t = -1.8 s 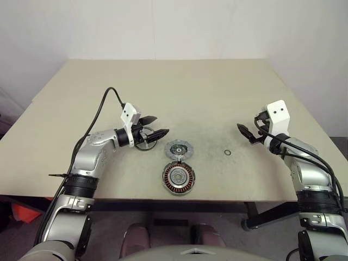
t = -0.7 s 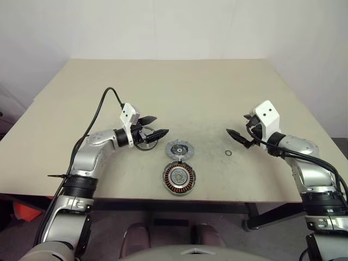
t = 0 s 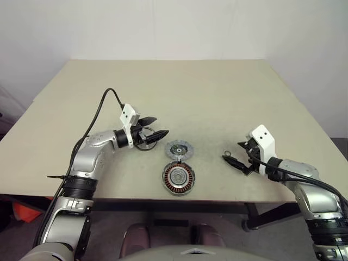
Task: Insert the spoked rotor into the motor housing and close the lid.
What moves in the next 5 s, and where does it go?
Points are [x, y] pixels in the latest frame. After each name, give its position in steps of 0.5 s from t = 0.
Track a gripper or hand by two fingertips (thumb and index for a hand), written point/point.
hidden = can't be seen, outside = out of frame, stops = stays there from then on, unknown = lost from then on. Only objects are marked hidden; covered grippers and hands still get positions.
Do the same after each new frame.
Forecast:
small metal washer ring: [228, 152] [229, 152] [231, 154] [238, 165] [241, 170] [241, 170] hidden hidden hidden hidden hidden
left gripper: [157, 119]/[169, 131] [157, 118]/[169, 131] [156, 118]/[168, 130] [155, 119]/[168, 131] [155, 119]/[167, 131] [156, 118]/[168, 130] [159, 119]/[171, 131] [161, 122]/[173, 134] [157, 128]/[170, 141] [155, 128]/[168, 140] [154, 127]/[167, 139]
right gripper: [222, 156]/[237, 143] [225, 154]/[234, 147] [228, 155]/[233, 151] [236, 167]/[240, 163] [240, 173]/[245, 164] [235, 168]/[241, 156] [213, 163]/[228, 158] [192, 161]/[214, 163] [180, 176]/[198, 179] [175, 177]/[191, 183] [176, 175]/[189, 182]
human hand: outside outside outside outside outside outside outside [322, 112]/[318, 115] [314, 103]/[310, 106] [323, 102]/[319, 105] [332, 103]/[327, 106]

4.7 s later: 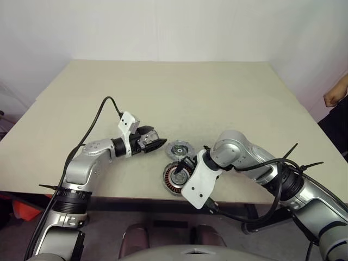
small metal washer ring: hidden hidden hidden hidden [238, 169] [238, 169] [238, 169] hidden hidden [169, 145] [169, 145]
motor housing with copper coils: [179, 178] [179, 178] [179, 178] [181, 173] [191, 153] [199, 150] stops
grey motor housing lid: [180, 150] [179, 150] [177, 150] [180, 147] [194, 132] [202, 130] stops
left gripper: [154, 128]/[167, 140] [154, 127]/[167, 139] [154, 126]/[166, 138] [154, 125]/[166, 137] [154, 125]/[167, 136] [154, 124]/[167, 136] [155, 124]/[167, 135] [156, 122]/[169, 133] [158, 120]/[171, 132] [157, 120]/[169, 131] [150, 116]/[163, 128]
right gripper: [175, 173]/[190, 182] [176, 176]/[189, 183] [178, 178]/[188, 183] [181, 175]/[190, 178] [192, 154]/[200, 159] [199, 150]/[209, 156] [198, 146]/[216, 154] [208, 137]/[223, 131] [217, 128]/[229, 108] [216, 129]/[232, 113] [208, 123]/[223, 108]
human hand: [332, 103]/[328, 106] [331, 103]/[327, 106] [330, 103]/[326, 106] [330, 103]/[326, 107] [332, 103]/[327, 107] [322, 104]/[318, 107] [297, 108]/[291, 112] [275, 118]/[269, 120] [254, 128]/[247, 129] [175, 142]/[167, 139] [269, 95]/[264, 92]

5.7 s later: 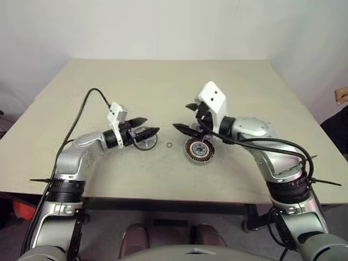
spoked metal rotor: [145, 139] [144, 138] [145, 137] [147, 137] [157, 128] [167, 119] [174, 118] [172, 120] stops
left gripper: [147, 119]/[160, 128] [139, 122]/[149, 127] [143, 131]/[149, 134] [147, 139]/[150, 140] [157, 130]/[160, 131] [167, 121]/[170, 121] [173, 121]/[176, 122] [169, 130]/[173, 132] [165, 139]/[171, 142] [168, 140]/[173, 145] [170, 141]/[175, 146]
right gripper: [173, 125]/[185, 106] [181, 119]/[194, 103] [182, 119]/[196, 102] [184, 117]/[198, 101] [185, 117]/[199, 101] stops
human hand: [338, 103]/[338, 100] [329, 101]/[329, 98] [324, 100]/[324, 97] [321, 100]/[319, 97] [324, 101]/[322, 98] [327, 103]/[325, 99] [328, 104]/[326, 100] stops

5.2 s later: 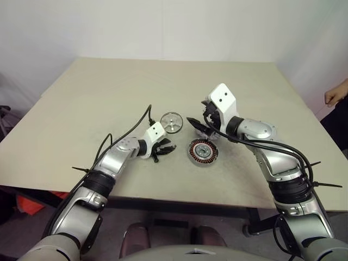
small metal washer ring: [173, 146] [170, 143] [166, 142] [166, 142] [167, 142] [169, 142] [170, 142] [169, 142] [166, 141] [156, 140] [158, 139]
left gripper: [171, 141]/[176, 147] [170, 142]/[171, 145] [165, 142]/[169, 147] [160, 137]/[165, 144] [164, 138]/[170, 147] [163, 133]/[172, 147] [168, 135]/[175, 146] [169, 137]/[173, 143] [168, 138]/[170, 142] [158, 138]/[160, 141] [159, 138]/[161, 140]

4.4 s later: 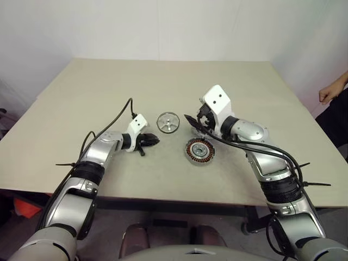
small metal washer ring: [157, 140] [155, 139] [170, 142] [189, 143] [200, 147] [203, 151] stops
left gripper: [158, 138]/[160, 141] [157, 137]/[158, 139] [171, 140]/[173, 143] [190, 140]/[192, 143] [201, 144]/[202, 147] [205, 148]/[206, 151] [206, 145]/[208, 152] [197, 129]/[200, 137] [176, 119]/[180, 125] [164, 119]/[168, 124] [161, 119]/[166, 123]
right gripper: [184, 114]/[200, 99] [183, 115]/[199, 100] [187, 113]/[203, 99] [201, 113]/[217, 99] [221, 117]/[237, 104] [228, 120]/[244, 106] [228, 120]/[244, 106] [222, 122]/[238, 108] [213, 132]/[222, 124] [206, 144]/[210, 140] [204, 148]/[207, 145]
human hand: [323, 104]/[321, 101] [323, 104]/[321, 101] [325, 104]/[325, 106] [333, 104]/[329, 106] [336, 102]/[329, 104] [336, 102]/[329, 104] [329, 101]/[324, 104] [317, 98]/[312, 101] [309, 97]/[305, 100] [307, 97]/[304, 99] [306, 96]/[303, 98]

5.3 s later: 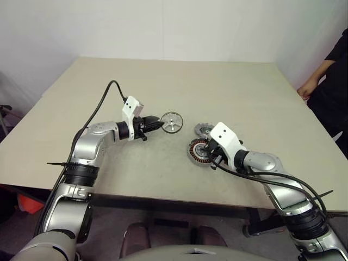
spoked metal rotor: [171, 122] [171, 122] [171, 122] [171, 122] [172, 122] [172, 122] [173, 122] [174, 121] [174, 120] [178, 119] [194, 112]
left gripper: [160, 118]/[165, 123] [159, 118]/[164, 123] [159, 119]/[164, 123] [156, 117]/[161, 121] [152, 116]/[156, 117] [161, 118]/[164, 119] [171, 118]/[174, 120] [176, 117]/[179, 119] [169, 117]/[172, 118] [173, 116]/[175, 117] [187, 108]/[189, 111]
right gripper: [203, 148]/[206, 145] [203, 148]/[207, 144] [201, 149]/[205, 146] [201, 145]/[205, 141] [207, 124]/[210, 121] [211, 116]/[213, 113] [211, 115]/[214, 112] [212, 114]/[215, 111] [213, 114]/[216, 111] [220, 114]/[227, 111] [244, 114]/[266, 109]

